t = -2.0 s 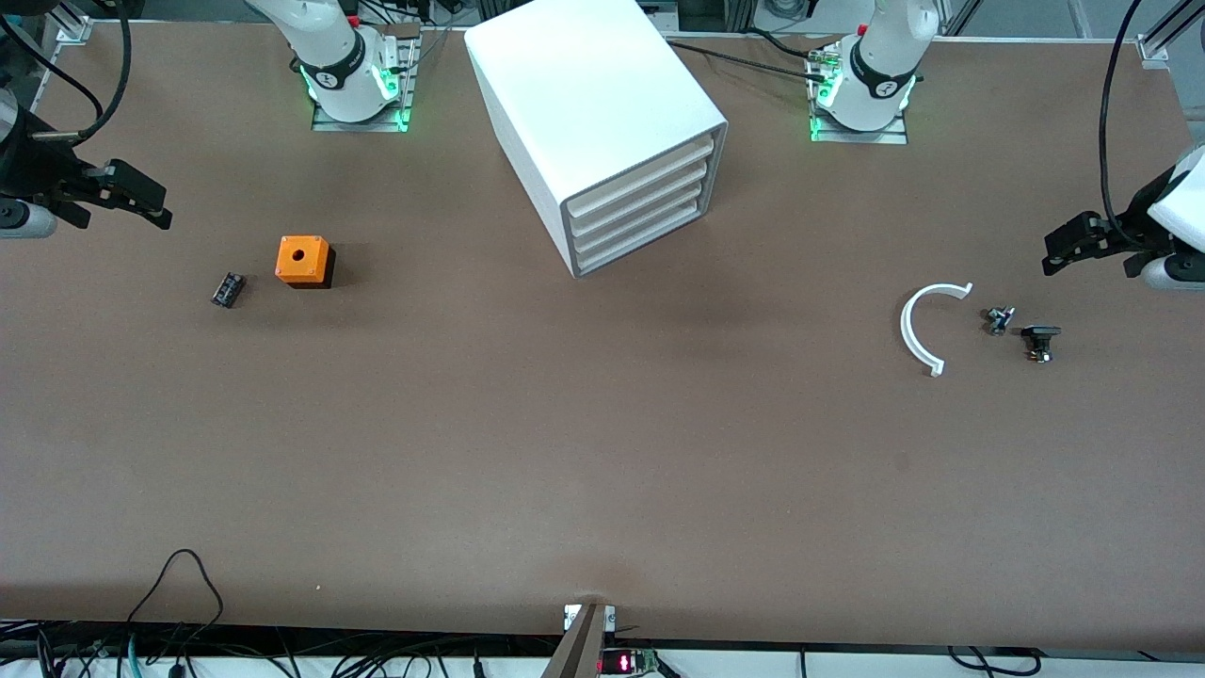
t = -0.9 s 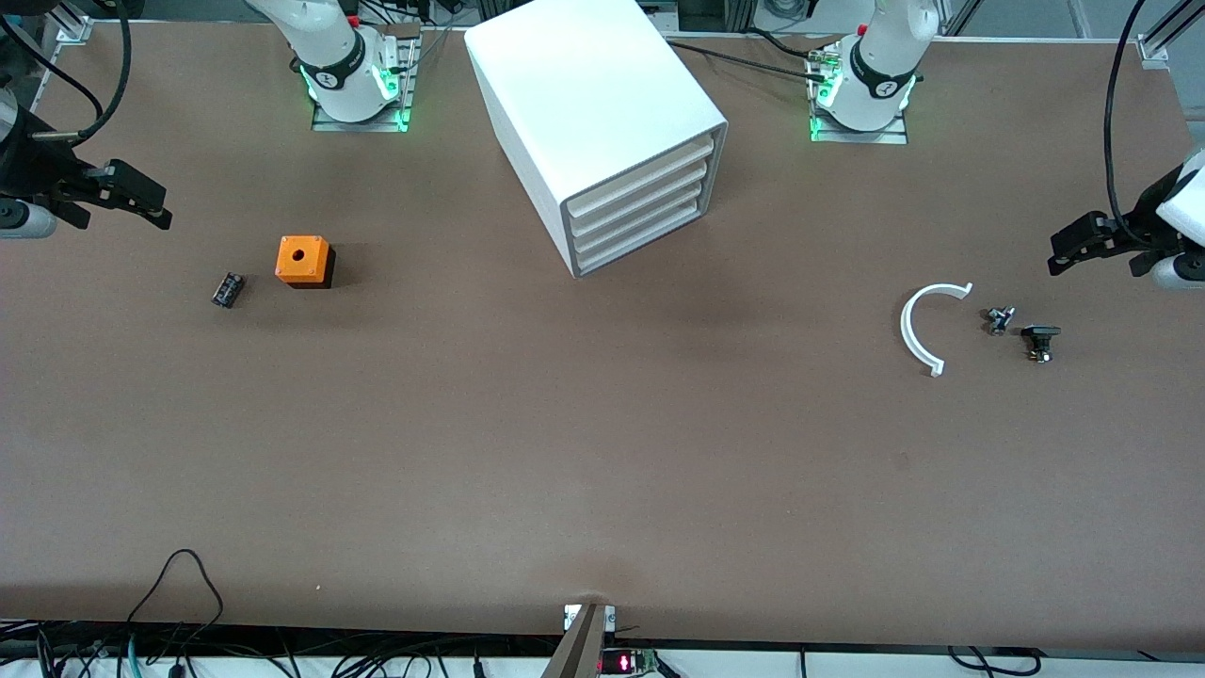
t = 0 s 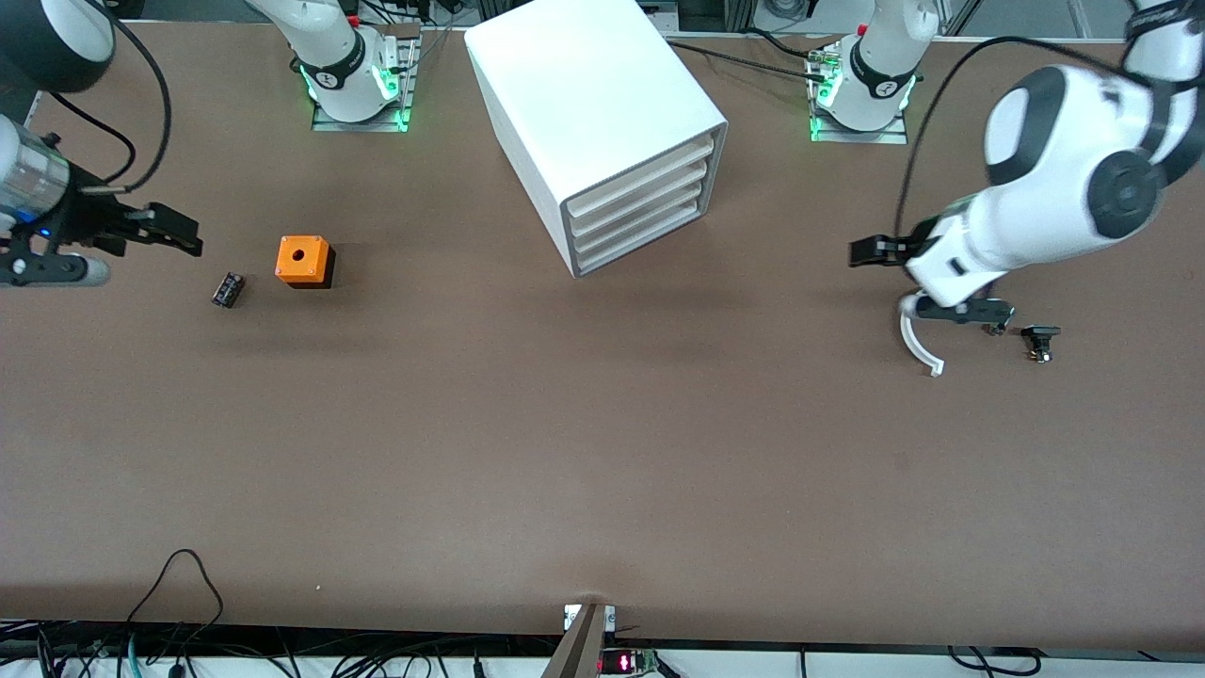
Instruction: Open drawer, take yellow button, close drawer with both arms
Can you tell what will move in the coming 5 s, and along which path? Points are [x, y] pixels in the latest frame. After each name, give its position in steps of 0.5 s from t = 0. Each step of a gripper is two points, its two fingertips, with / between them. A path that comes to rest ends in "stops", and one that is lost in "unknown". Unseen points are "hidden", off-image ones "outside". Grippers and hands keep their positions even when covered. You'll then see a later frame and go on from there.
white cabinet drawer: [610, 128] [610, 128] [610, 128] [610, 128] [610, 128] [610, 128] [614, 134] [635, 168] [657, 202] [663, 211] [663, 211]
robot's left gripper: [848, 259]/[903, 263] [744, 214]/[781, 223] [696, 158]/[723, 174] [690, 145]/[711, 162] [687, 154]/[704, 169] [678, 152]/[698, 172] [668, 154]/[674, 161] [698, 205]/[701, 209] [723, 240]/[736, 252] [830, 270]/[870, 292] [983, 261]/[1049, 280]
robot's right gripper: [129, 251]/[199, 251] [178, 273]/[246, 267] [247, 276]/[312, 258] [270, 279]/[334, 257] [292, 276]/[355, 251] [358, 265]/[419, 231] [365, 274]/[426, 239] [378, 293]/[433, 251] [464, 277]/[502, 222] [568, 273]/[593, 216] [653, 225]/[664, 168]

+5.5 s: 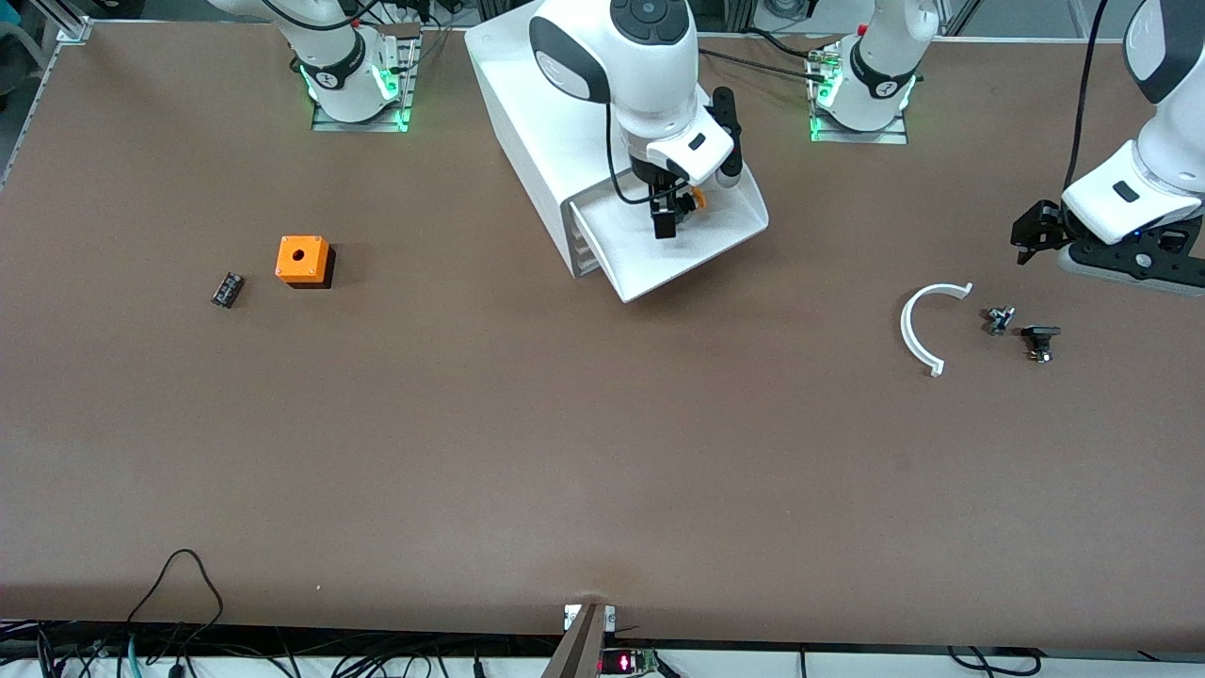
yellow button with black body: [678, 209] [678, 209] [678, 209] [678, 209] [678, 209] [678, 209] [678, 209] [684, 213] [692, 218] [657, 255] [548, 324]
robot's left gripper: [1022, 259]/[1101, 274] [995, 261]/[1066, 257] [994, 262]/[1063, 255] [993, 261]/[1061, 254] [992, 261]/[1061, 254] [992, 259]/[1062, 256] [992, 259]/[1062, 256] [992, 259]/[1062, 256] [988, 260]/[1058, 257] [912, 289]/[974, 285] [761, 301]/[813, 289]
robot's right gripper: [663, 236]/[660, 182] [667, 250]/[663, 198] [672, 256]/[667, 205] [672, 256]/[667, 204] [669, 250]/[663, 198] [670, 247]/[664, 195] [672, 244]/[666, 196] [669, 243]/[666, 214] [680, 239]/[677, 217] [638, 274]/[643, 251] [522, 335]/[542, 315]

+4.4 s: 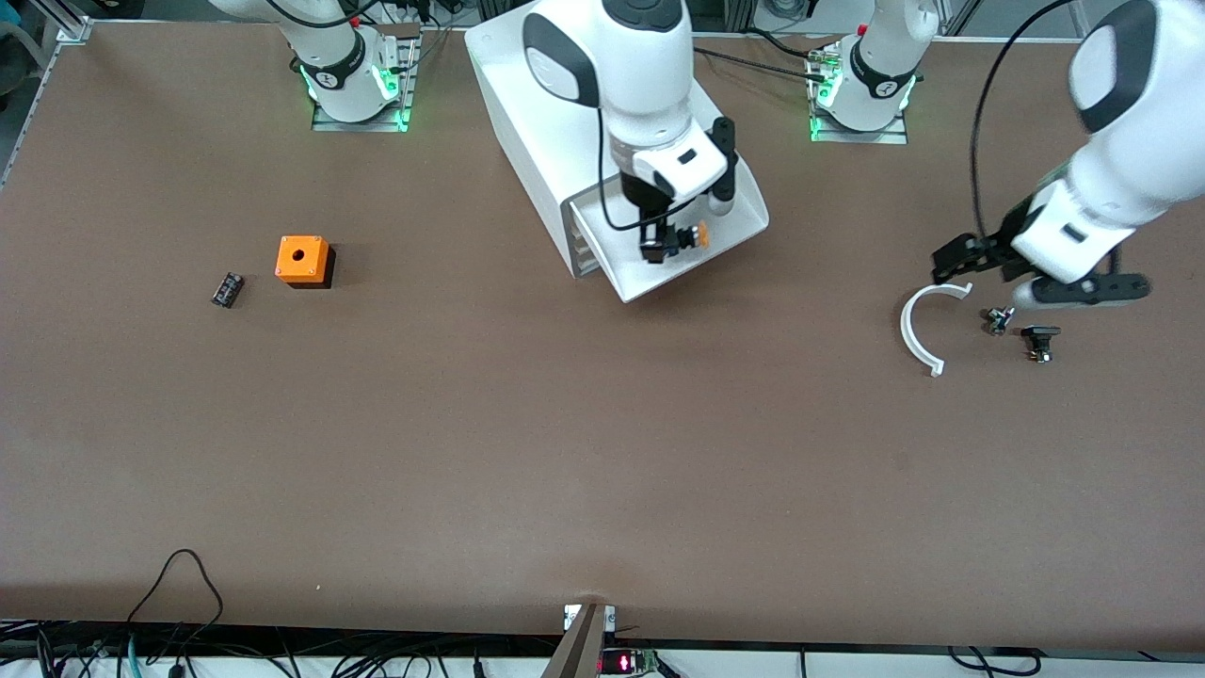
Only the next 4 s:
white cabinet drawer: [663, 211] [663, 211] [657, 202] [620, 144] [610, 128] stops
yellow button with black body: [672, 241] [578, 314] [425, 365] [338, 376] [284, 372] [292, 362] stops
robot's left gripper: [937, 279]/[1001, 276] [780, 306]/[834, 295] [712, 269]/[762, 256] [647, 202]/[696, 193] [650, 206]/[699, 199] [811, 312]/[861, 306] [941, 274]/[1008, 272] [974, 250]/[1046, 247] [982, 249]/[1055, 246]
robot's right gripper: [654, 263]/[656, 240] [550, 326]/[567, 305] [384, 358]/[409, 348] [309, 359]/[334, 354] [258, 359]/[282, 354] [269, 347]/[291, 342] [255, 349]/[306, 335] [249, 348]/[305, 337] [213, 311]/[279, 300]

